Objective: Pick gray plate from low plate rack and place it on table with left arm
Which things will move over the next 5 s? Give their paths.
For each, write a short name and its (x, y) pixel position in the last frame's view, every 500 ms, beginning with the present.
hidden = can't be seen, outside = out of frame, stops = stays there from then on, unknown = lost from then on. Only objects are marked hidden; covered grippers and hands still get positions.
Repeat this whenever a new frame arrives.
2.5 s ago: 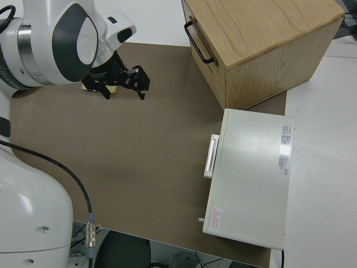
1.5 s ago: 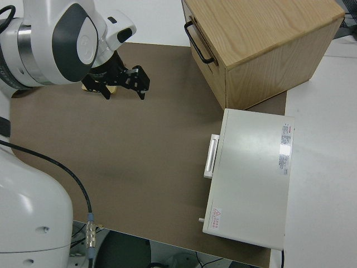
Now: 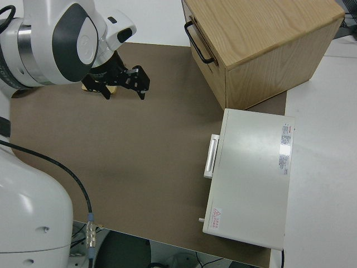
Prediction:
gray plate: hidden hidden hidden hidden hidden hidden (6, 138) (11, 142) (14, 143) stops

